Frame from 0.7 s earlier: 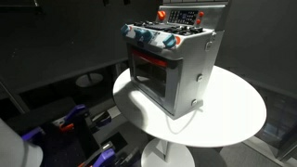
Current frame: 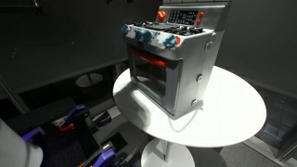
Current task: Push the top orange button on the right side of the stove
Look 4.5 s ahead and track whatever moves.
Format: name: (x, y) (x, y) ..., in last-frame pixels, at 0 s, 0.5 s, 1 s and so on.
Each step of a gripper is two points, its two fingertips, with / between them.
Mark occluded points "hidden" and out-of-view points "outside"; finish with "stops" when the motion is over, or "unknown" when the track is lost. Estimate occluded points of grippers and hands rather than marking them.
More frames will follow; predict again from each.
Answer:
robot gripper: (108, 4)/(129, 2) outside outside outside (189, 8)/(208, 5) (194, 11)/(213, 9) (198, 14)/(217, 13) (195, 11)/(214, 11) outside outside

